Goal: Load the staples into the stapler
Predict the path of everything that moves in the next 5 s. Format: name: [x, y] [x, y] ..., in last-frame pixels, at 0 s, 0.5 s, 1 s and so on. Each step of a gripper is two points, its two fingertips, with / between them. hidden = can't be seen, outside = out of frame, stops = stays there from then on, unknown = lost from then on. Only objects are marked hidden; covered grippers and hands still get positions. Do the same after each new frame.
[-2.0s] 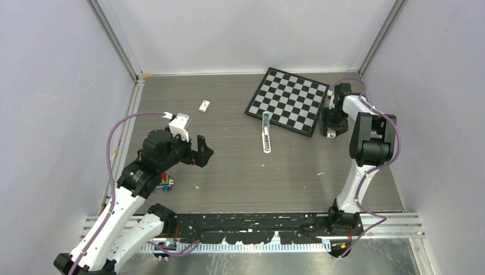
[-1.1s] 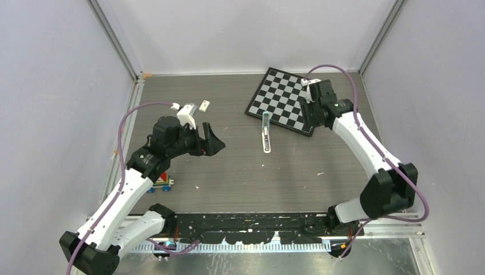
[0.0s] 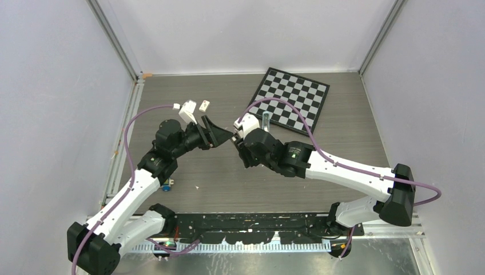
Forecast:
white stapler: hidden hidden hidden [242, 153] [242, 157] [241, 154] [240, 150] [249, 136] [252, 140] [250, 152] [248, 154]
robot's left gripper: [224, 135]/[232, 133] [228, 134]/[234, 133] [231, 134]/[234, 134] [228, 137]/[231, 139] [237, 144]/[238, 147] [238, 146]/[238, 149] [225, 136]/[227, 138] [209, 127]/[210, 127] [211, 116]/[221, 121] [238, 133]/[242, 143] [243, 135]/[245, 143]
robot's right gripper: [241, 154]/[251, 148] [238, 152]/[248, 147] [233, 154]/[248, 145] [246, 141]/[261, 132] [240, 147]/[245, 142] [239, 147]/[242, 144] [250, 139]/[253, 138] [255, 133]/[259, 134] [257, 131]/[261, 131] [252, 144]/[255, 142] [248, 147]/[251, 145]

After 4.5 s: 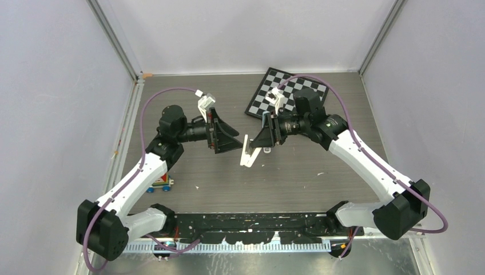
white stapler: [250, 153] [248, 154] [246, 154] [243, 144] [240, 136] [237, 133] [232, 133] [234, 142] [240, 156] [240, 160] [238, 160]
robot's left gripper: [238, 133]/[242, 143] [243, 136]/[245, 143] [245, 139]/[246, 142] [233, 132]/[235, 134] [221, 125]/[224, 124] [215, 124]/[217, 122] [204, 126]/[205, 124] [195, 132]/[202, 128] [209, 136]/[219, 146] [230, 151]/[236, 162] [236, 154]/[241, 163]
robot's right gripper: [252, 145]/[255, 143] [248, 147]/[251, 145] [247, 147]/[251, 145] [250, 136]/[254, 135] [253, 124]/[257, 125] [253, 118]/[256, 120] [250, 117]/[253, 118] [248, 128]/[253, 126] [252, 141]/[255, 136] [250, 142]/[253, 137] [247, 142]/[249, 137]

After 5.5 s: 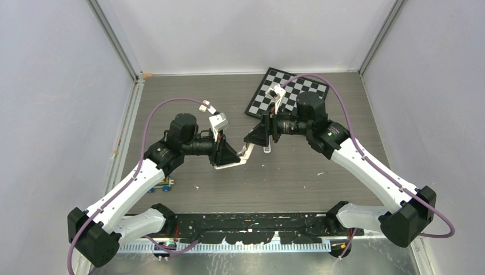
white stapler: [237, 158] [233, 131] [231, 131] hidden hidden hidden [242, 131] stops
robot's left gripper: [238, 155]/[240, 158] [232, 135]/[235, 137] [231, 135]/[235, 135] [240, 133]/[244, 132] [239, 133]/[245, 132] [231, 131]/[250, 130] [203, 121]/[224, 113] [195, 113]/[209, 100] [198, 111]/[211, 97] stops
robot's right gripper: [245, 139]/[251, 131] [259, 124]/[278, 119] [278, 125]/[300, 124] [291, 124]/[315, 123] [291, 125]/[315, 124] stops

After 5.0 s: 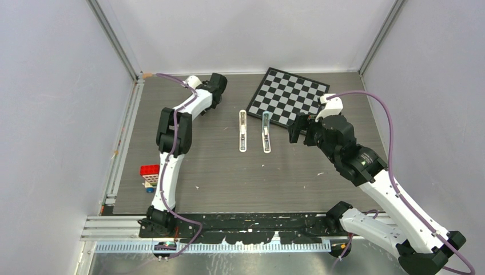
small white staple box: hidden hidden hidden hidden [227, 162] [234, 172] [236, 174] [236, 174] [236, 174] [239, 175] [240, 177]
robot's left gripper: [199, 110]/[207, 99] [199, 109]/[206, 101] [199, 112]/[207, 105] [203, 131]/[214, 126] [220, 163]/[232, 160] [226, 170]/[242, 167] [218, 169]/[229, 165] [223, 171]/[232, 168] [227, 172]/[232, 170] [230, 172]/[236, 171] [227, 170]/[239, 170]
robot's right gripper: [289, 127]/[313, 125] [290, 126]/[314, 125] [291, 126]/[315, 125] [294, 126]/[318, 125] [295, 130]/[320, 129] [294, 136]/[317, 136] [273, 148]/[282, 149] [253, 160]/[256, 160] [251, 161]/[254, 161] [254, 160]/[256, 160] [256, 159]/[262, 160]

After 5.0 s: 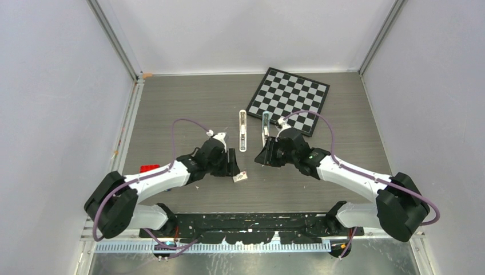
small white staple box: [240, 177] [240, 177] hidden hidden hidden hidden [248, 175] [251, 173] stops
robot's left gripper: [227, 170]/[239, 171] [230, 164]/[243, 171] [238, 172]/[247, 182] [241, 174]/[246, 182] [240, 175]/[244, 181] [240, 176]/[244, 181] [248, 172]/[251, 178] stops
robot's right gripper: [256, 159]/[261, 160] [261, 157]/[270, 160] [265, 151]/[281, 157] [271, 153]/[288, 159] [273, 153]/[289, 160] [269, 157]/[285, 164] [261, 162]/[272, 168] [258, 166]/[267, 171] [258, 169]/[266, 174] stops

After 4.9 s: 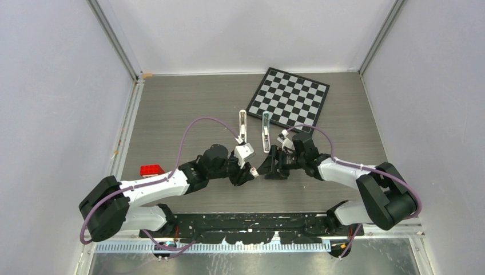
robot's left gripper: [250, 170]/[254, 176] [249, 171]/[252, 177] [249, 171]/[253, 177] [251, 172]/[254, 178] [248, 170]/[254, 179] [239, 171]/[248, 184] [240, 169]/[247, 181] [240, 171]/[247, 185] [241, 170]/[247, 184] [242, 170]/[247, 181] [243, 172]/[246, 180]
robot's right gripper: [256, 173]/[264, 177] [256, 166]/[264, 170] [253, 171]/[260, 174] [250, 174]/[254, 176] [250, 173]/[252, 174] stops

